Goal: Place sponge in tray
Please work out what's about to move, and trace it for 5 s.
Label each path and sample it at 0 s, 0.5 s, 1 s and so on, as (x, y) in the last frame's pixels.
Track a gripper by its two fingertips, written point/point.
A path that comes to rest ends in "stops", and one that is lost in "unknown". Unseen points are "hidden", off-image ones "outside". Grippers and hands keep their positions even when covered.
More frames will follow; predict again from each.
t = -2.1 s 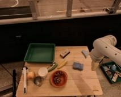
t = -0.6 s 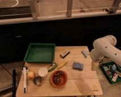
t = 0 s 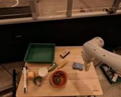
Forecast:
robot's right gripper: (86, 71)/(82, 58) (82, 70)/(77, 57) (80, 69)/(75, 58) (78, 68)/(73, 56) (74, 64)/(71, 57) (71, 60)/(70, 57) (67, 57)/(67, 56) (68, 61)/(65, 54) (72, 64)/(68, 53) (73, 66)/(70, 55) (75, 68)/(73, 57)

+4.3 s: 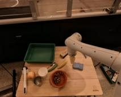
blue sponge: (78, 66) (78, 66) (78, 66) (78, 66) (78, 66) (78, 68) (78, 69) (78, 70) (76, 68) (74, 66) (71, 64)
robot's right gripper: (73, 65)/(69, 54) (74, 67)/(72, 56) (77, 70)/(75, 59) (79, 75)/(78, 64) (81, 77)/(80, 65) (81, 76)/(80, 67) (80, 73)/(80, 70) (80, 71)/(80, 71) (80, 69)/(80, 68) (79, 66)/(79, 65) (78, 65)/(77, 63)

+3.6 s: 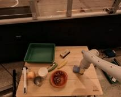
blue sponge: (78, 70) (76, 68) (73, 66) (71, 64) (68, 62) (66, 60) (63, 58) (61, 56) (58, 54) (55, 52) (53, 50)
robot's right gripper: (80, 71)/(80, 71) (80, 68)/(80, 67) (78, 65)/(78, 65) (78, 64)/(77, 63) (74, 61)/(74, 60) (70, 58)/(70, 57) (66, 57)/(66, 56) (63, 55)/(63, 54) (60, 53)/(59, 52) (57, 52)/(57, 51) (55, 51)/(55, 50)

